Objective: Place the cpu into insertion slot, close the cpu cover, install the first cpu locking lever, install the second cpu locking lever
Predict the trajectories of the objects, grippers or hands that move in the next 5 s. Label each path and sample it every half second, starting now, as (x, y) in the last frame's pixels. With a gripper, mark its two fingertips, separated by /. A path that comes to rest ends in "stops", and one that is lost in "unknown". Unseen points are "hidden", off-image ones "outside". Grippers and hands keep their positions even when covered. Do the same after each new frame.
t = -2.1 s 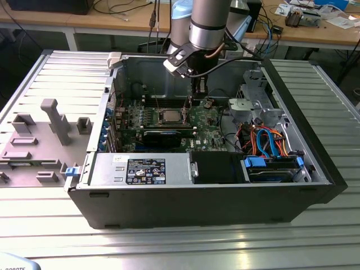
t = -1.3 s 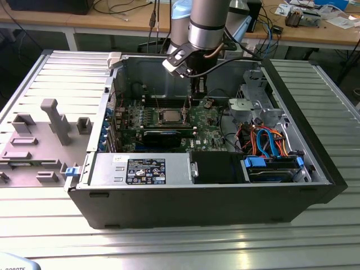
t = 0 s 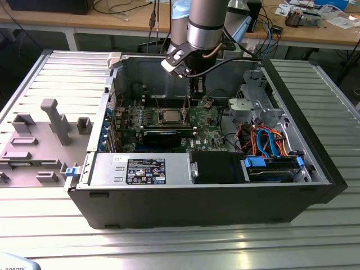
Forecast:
metal CPU socket cover: (186, 109) (185, 109) (185, 109) (184, 109) (177, 112) (173, 114) stops

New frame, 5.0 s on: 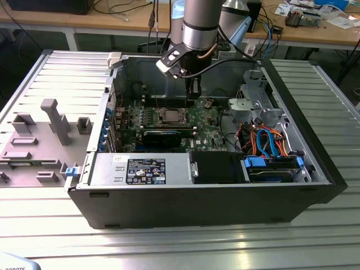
gripper: (189, 106)/(189, 106) (189, 106)/(189, 106) (189, 106)/(189, 106) (188, 106)/(188, 106) (186, 107)/(186, 107) (184, 107)/(184, 107) (182, 107)/(182, 107) (176, 109)/(176, 109) (174, 111)/(174, 111) (171, 112)/(171, 112) (170, 113)/(170, 113)

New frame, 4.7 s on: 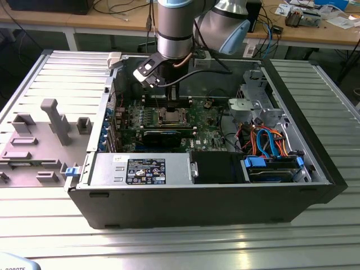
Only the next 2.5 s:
gripper: (170, 112)/(170, 112) (169, 113)/(169, 113) (167, 114)/(167, 114) stops

